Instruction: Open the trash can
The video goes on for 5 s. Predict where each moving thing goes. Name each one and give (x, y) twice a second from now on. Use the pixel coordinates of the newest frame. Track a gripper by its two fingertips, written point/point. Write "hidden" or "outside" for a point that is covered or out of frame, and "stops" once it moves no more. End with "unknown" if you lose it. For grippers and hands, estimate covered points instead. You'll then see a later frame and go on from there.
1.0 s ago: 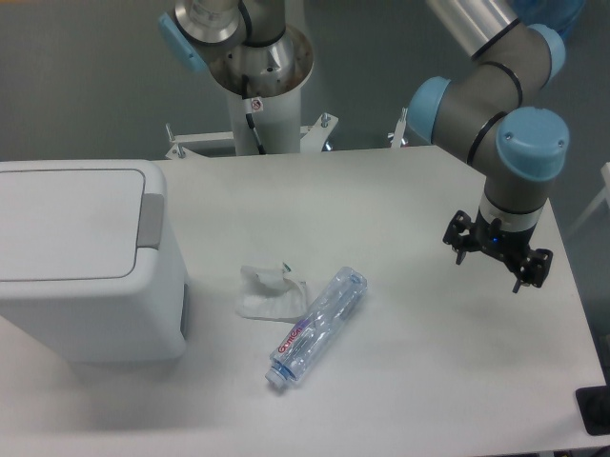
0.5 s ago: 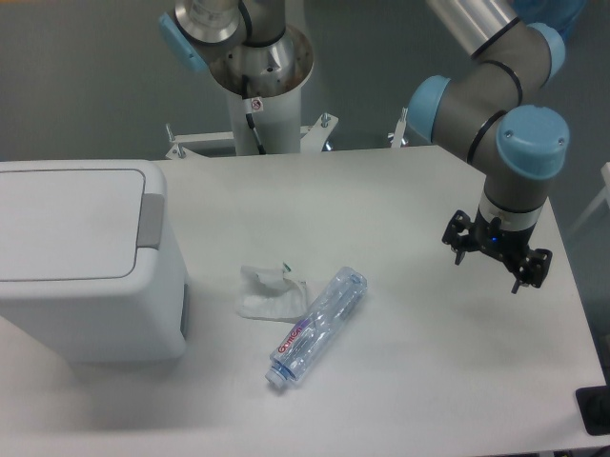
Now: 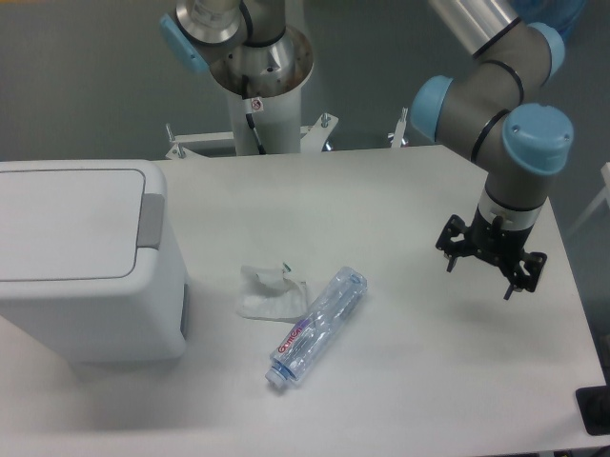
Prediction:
white trash can lid: (67, 225) (67, 225) (67, 225) (67, 225) (67, 225) (67, 225) (49, 220) (26, 215) (3, 209) stops
gripper: (509, 293)/(456, 268) (482, 297)/(424, 280) (402, 291)/(335, 271) (304, 238)/(236, 212) (247, 232)/(178, 206) (230, 239)/(162, 216) (227, 241)/(160, 220) (223, 249)/(157, 227) (223, 247)/(156, 225) (293, 263)/(225, 249) (422, 303)/(357, 289)

